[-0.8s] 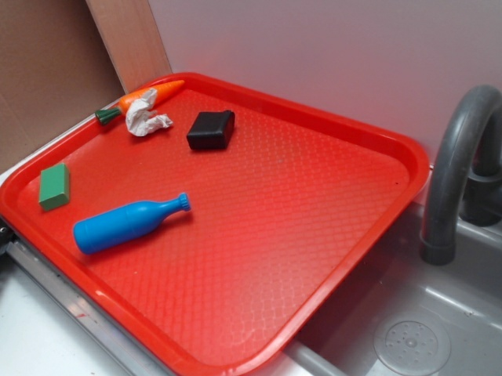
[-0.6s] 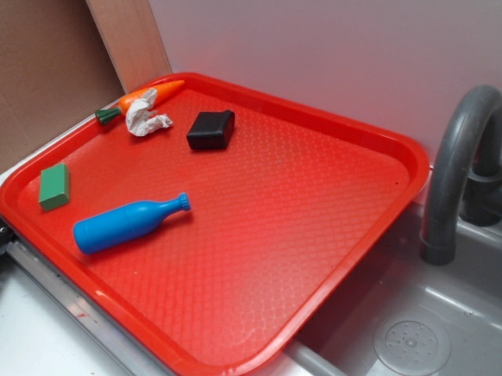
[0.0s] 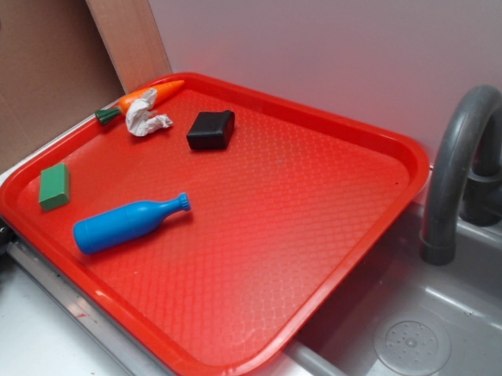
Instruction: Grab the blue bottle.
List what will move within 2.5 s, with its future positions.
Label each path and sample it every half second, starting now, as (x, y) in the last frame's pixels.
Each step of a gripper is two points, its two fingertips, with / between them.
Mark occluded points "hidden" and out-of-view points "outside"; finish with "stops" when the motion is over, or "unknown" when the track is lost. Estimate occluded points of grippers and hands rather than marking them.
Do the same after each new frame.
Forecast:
blue plastic bottle: (129, 224) (129, 224) (129, 224) (129, 224) (115, 193) (100, 161)
robot's right gripper: outside (10, 29)/(15, 42) (67, 114)/(73, 137) (105, 169)/(104, 195) (115, 195)/(116, 225) (74, 135)/(87, 158)

